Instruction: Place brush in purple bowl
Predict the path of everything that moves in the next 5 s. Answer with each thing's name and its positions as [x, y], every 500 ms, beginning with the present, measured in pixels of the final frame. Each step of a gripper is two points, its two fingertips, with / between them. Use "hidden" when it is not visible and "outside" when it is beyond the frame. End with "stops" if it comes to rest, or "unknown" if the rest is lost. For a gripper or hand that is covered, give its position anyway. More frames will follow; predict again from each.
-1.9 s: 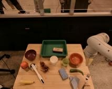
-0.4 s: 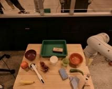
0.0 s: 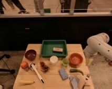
robot's right gripper: [87, 65]/[84, 52] [83, 66]/[81, 53] [73, 69]/[75, 56] [71, 70]/[74, 57] [70, 70]/[73, 58] [59, 73]/[63, 60] [49, 76]/[53, 64] [47, 77]/[52, 64] [44, 79]/[49, 66] [38, 81]/[42, 68] [37, 81]/[41, 70]

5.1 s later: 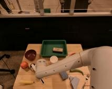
white dish brush: [37, 73] [37, 73] [37, 73] [37, 73] [37, 74] [38, 73] [40, 73] [41, 71] [40, 70] [34, 67] [31, 62]
red apple: [24, 65] [24, 65] [24, 65] [24, 65] [22, 66] stops
small clear cup: [26, 68] [26, 68] [26, 68] [26, 68] [24, 69] stops
robot's right gripper: [37, 81]/[40, 71] [36, 81]/[39, 72] [36, 80]/[39, 72] [37, 79]/[39, 73] [39, 77]/[39, 75] [40, 76]/[40, 74] [41, 74]/[42, 73] [42, 73]/[43, 71] [42, 72]/[42, 70] [37, 69]/[37, 67] [34, 64]/[34, 62]

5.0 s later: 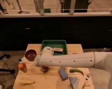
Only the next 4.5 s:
white dish brush: [31, 62] [31, 61] [30, 60] [29, 57] [28, 55] [29, 54] [30, 53] stops
robot's right gripper: [34, 64]/[34, 62] [34, 63]/[34, 62] [34, 62]/[34, 60] [33, 59]/[33, 58] [32, 56]/[32, 54] [31, 55]/[32, 54] [32, 54]/[32, 53] [32, 54]/[32, 52] [32, 53]/[32, 52] [31, 56]/[33, 49]

